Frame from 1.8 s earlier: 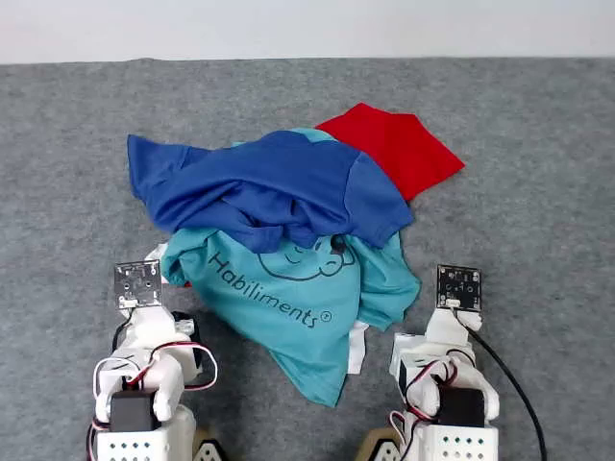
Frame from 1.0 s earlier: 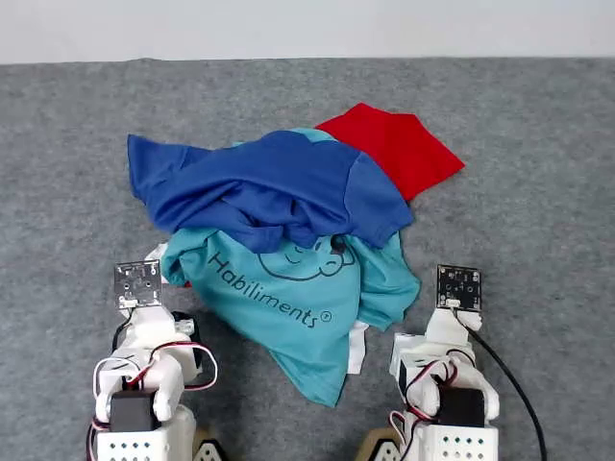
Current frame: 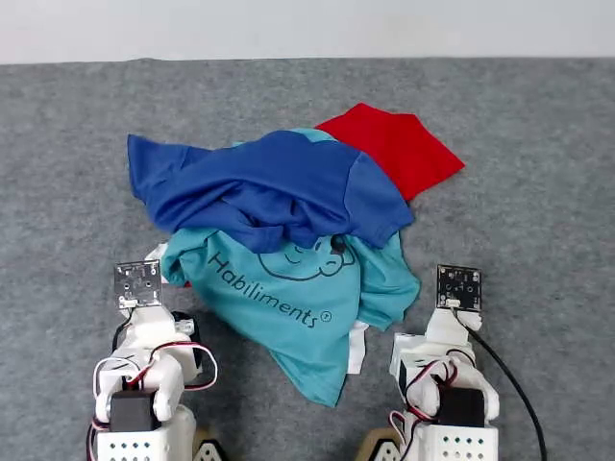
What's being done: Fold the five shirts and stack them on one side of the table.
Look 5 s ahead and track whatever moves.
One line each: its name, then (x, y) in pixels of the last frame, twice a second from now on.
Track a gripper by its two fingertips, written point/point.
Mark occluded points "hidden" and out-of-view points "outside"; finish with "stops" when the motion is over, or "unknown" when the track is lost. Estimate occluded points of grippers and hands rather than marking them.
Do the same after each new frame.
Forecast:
blue shirt: (273, 190) (273, 190) (273, 190) (273, 190) (273, 190) (273, 190) (273, 190) (273, 191) (258, 196) (180, 213) (103, 230)
teal printed shirt: (293, 274) (293, 274) (293, 274) (293, 274) (293, 274) (293, 274) (293, 274) (294, 273) (276, 274) (180, 277) (84, 281)
red shirt: (319, 182) (319, 182) (319, 182) (319, 182) (319, 182) (319, 182) (319, 182) (319, 182) (318, 182) (311, 180) (305, 178)
white shirt: (261, 280) (261, 280) (261, 280) (261, 280) (261, 280) (261, 280) (261, 280) (261, 280) (259, 279) (248, 272) (236, 265)
left gripper: (179, 325)/(173, 319) (179, 325)/(173, 319) (180, 320)/(174, 314) (169, 296)/(162, 289) (171, 268)/(162, 254) (198, 269)/(188, 239) (245, 297)/(234, 241) (263, 280)/(256, 234) (271, 265)/(263, 240) outside outside

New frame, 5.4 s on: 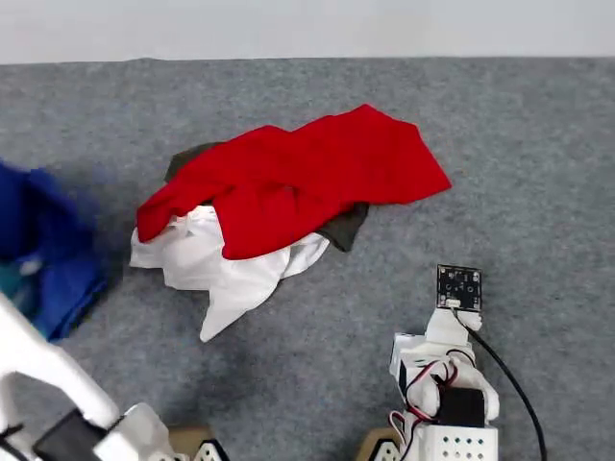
blue shirt: (40, 244) (46, 238) (51, 232) (55, 227) (53, 231) stops
teal printed shirt: (8, 284) (32, 279) (56, 275) (70, 276) (53, 298) (58, 309) (57, 314) stops
red shirt: (300, 177) (300, 177) (300, 177) (300, 177) (300, 177) (300, 177) (300, 177) (300, 177) (300, 177) (302, 173) (307, 163)
white shirt: (227, 259) (227, 259) (227, 259) (227, 259) (227, 259) (227, 259) (227, 259) (227, 259) (227, 259) (228, 255) (231, 244)
left gripper: outside outside outside (12, 226)/(5, 217) (3, 274)/(0, 249) (9, 328)/(3, 294) (52, 340)/(37, 296) (101, 305)/(81, 252) (161, 263)/(142, 202) (205, 236)/(197, 190) (208, 196)/(205, 185)

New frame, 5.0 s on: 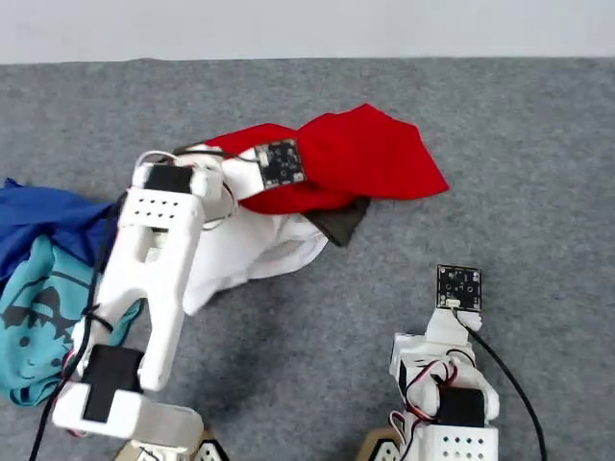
red shirt: (307, 163) (248, 134) (123, 179) (54, 189) (46, 200) stops
white shirt: (231, 244) (192, 219) (184, 296) (184, 296) (184, 296) (184, 296) (184, 296) (185, 294) (186, 284) (141, 263) (79, 241)
left gripper: (208, 196)/(205, 185) (150, 71)/(140, 61) (42, 13)/(29, 8) outside outside outside outside (215, 286)/(189, 233) (185, 249)/(173, 227) (103, 203)/(96, 194) (10, 165)/(2, 157)

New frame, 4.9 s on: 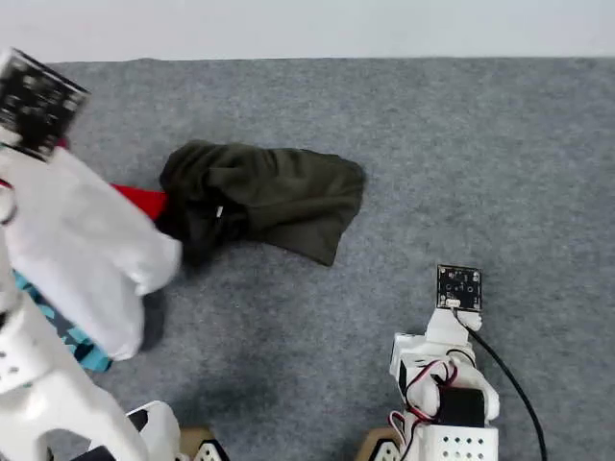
white shirt: (81, 240) (73, 244) (71, 246) stops
left gripper: (10, 161)/(2, 154) (14, 183)/(4, 170) (29, 223)/(2, 182) (90, 231)/(53, 194) (152, 239)/(104, 206) (198, 239)/(149, 209) (217, 231)/(170, 206) (170, 224)/(121, 215) (135, 245)/(87, 240) (126, 251)/(78, 247) (117, 257)/(69, 254)
right gripper: (417, 348)/(409, 348) (417, 348)/(409, 348) (417, 348)/(409, 348) (417, 348)/(409, 348) (417, 348)/(409, 348) (417, 347)/(409, 347) (415, 330)/(407, 330) (403, 264)/(392, 264) (376, 244)/(357, 251) (364, 237)/(338, 256) (353, 230)/(319, 261)

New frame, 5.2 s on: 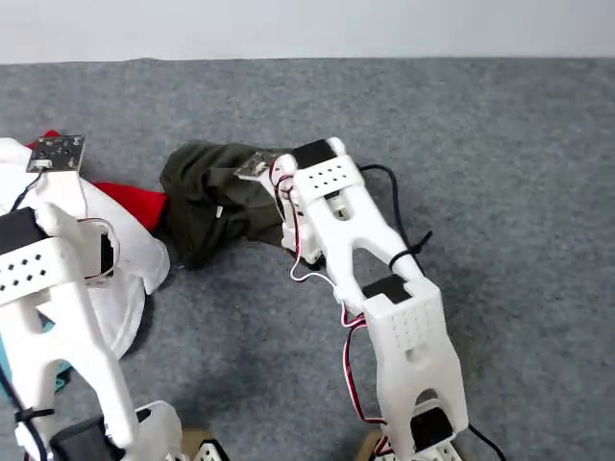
dark olive printed shirt: (259, 199) (259, 199) (261, 199) (265, 200) (265, 200) (267, 200) (272, 200) (284, 204) (305, 201) (322, 186) (323, 214)
left gripper: (113, 259)/(65, 257) (113, 259)/(65, 257) (149, 259)/(103, 250) (197, 260)/(156, 239) (202, 262)/(166, 237) (199, 259)/(180, 245) (193, 247)/(184, 242) (175, 192)/(165, 187) (151, 157)/(138, 152) (123, 139)/(108, 132) (72, 122)/(54, 116)
right gripper: (348, 227)/(311, 263) (333, 242)/(312, 265) (338, 251)/(330, 256) (362, 242)/(354, 246) (362, 242)/(354, 246) (362, 242)/(354, 246) (369, 231)/(361, 235) (400, 178)/(391, 184) (469, 139)/(457, 147) (532, 88)/(517, 96) outside

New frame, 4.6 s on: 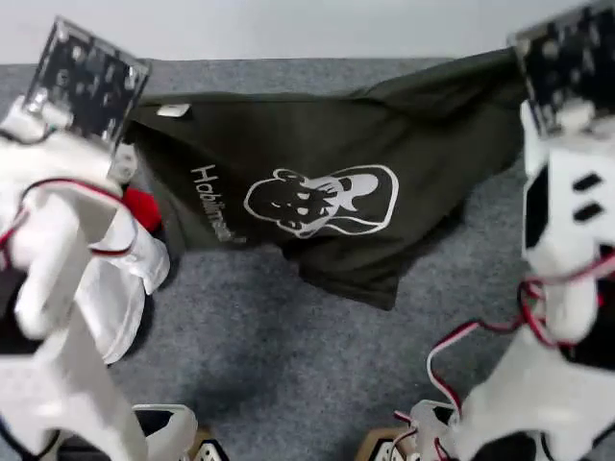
dark olive printed shirt: (325, 182) (323, 222) (318, 267) (321, 297) (337, 280) (349, 250) (356, 235) (356, 216) (355, 199) (357, 217) (357, 240)
left gripper: (117, 136)/(102, 129) (61, 118)/(42, 113) (23, 118)/(3, 114) (33, 154)/(14, 150) (81, 159)/(60, 154) (134, 111)/(119, 101) (171, 102)/(161, 93) (190, 98)/(181, 87) (201, 88)/(195, 76) (209, 133)/(206, 121) (213, 161)/(207, 153)
right gripper: (544, 77)/(529, 85) outside outside outside outside (588, 137)/(577, 147) (547, 97)/(536, 105) (539, 50)/(528, 57) (535, 28)/(525, 35) (507, 81)/(498, 88) (490, 150)/(480, 157)

